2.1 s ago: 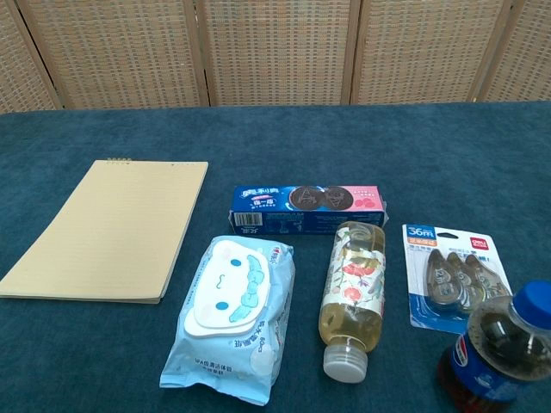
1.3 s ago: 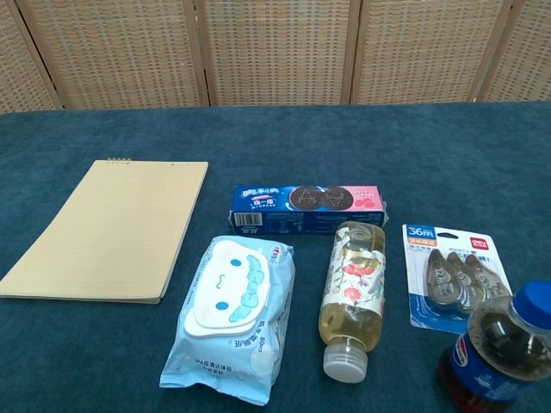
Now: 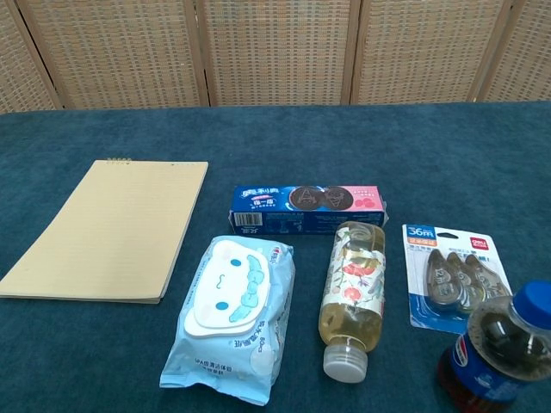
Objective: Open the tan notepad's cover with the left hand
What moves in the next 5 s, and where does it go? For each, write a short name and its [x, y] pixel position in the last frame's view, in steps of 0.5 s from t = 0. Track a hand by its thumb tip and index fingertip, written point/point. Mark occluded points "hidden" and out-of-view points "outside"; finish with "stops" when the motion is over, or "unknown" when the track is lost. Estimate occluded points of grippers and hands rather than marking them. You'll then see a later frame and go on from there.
tan spiral notepad: [114, 231] [114, 231] [114, 231] [114, 231] [114, 231] [114, 230] [116, 226] [118, 222] [120, 219] [122, 214] [123, 209]
left five-fingered robot hand: outside [12, 295]/[54, 193] [49, 300]/[90, 205] [63, 301]/[103, 213] [71, 302]/[110, 218] [76, 301]/[115, 221] [80, 295]/[116, 219] [81, 287]/[114, 215] [83, 279]/[112, 215] [83, 267]/[110, 218] [81, 251]/[104, 216]

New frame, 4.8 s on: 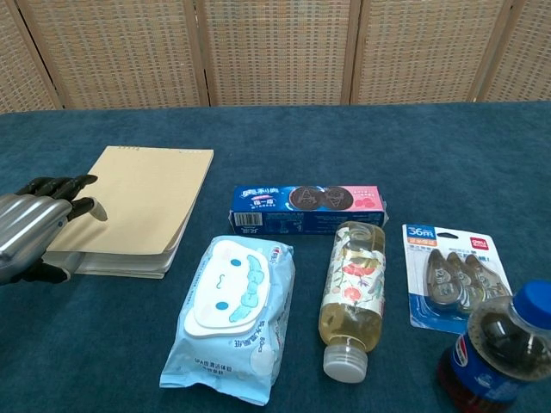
tan spiral notepad: [123, 210] [124, 208] [123, 208] [120, 207] [117, 207] [111, 219] [102, 239] [94, 263] [89, 286] [88, 305] [89, 314]
left five-fingered robot hand: [81, 255]/[105, 219] [81, 244]/[102, 212] [76, 241]/[98, 212] [75, 221]/[90, 211] [69, 201]/[82, 196] [52, 200]/[68, 195] [38, 212]/[58, 210] [17, 239]/[41, 239] [3, 262]/[31, 262] [0, 282]/[31, 281] [1, 296]/[33, 296]

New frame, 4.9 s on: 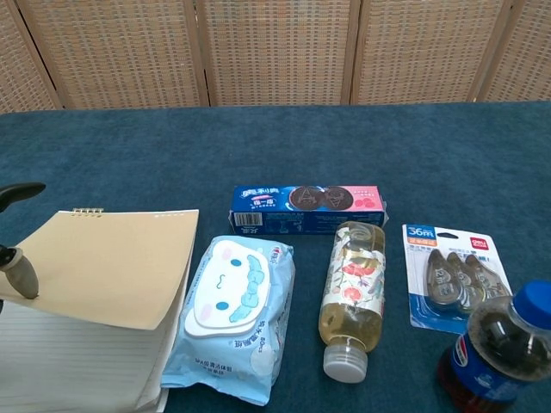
tan spiral notepad: [89, 313] [90, 315] [89, 286] [89, 264] [92, 243] [96, 230] [103, 240] [110, 256] [113, 271] stops
left five-fingered robot hand: [0, 298]/[33, 298] [3, 287]/[34, 290] [41, 181]/[60, 157] [61, 128]/[75, 107] [69, 78]/[79, 60] [74, 37]/[83, 20] [89, 60]/[100, 14] [96, 91]/[109, 15] [67, 119]/[80, 33] [12, 196]/[33, 95] outside

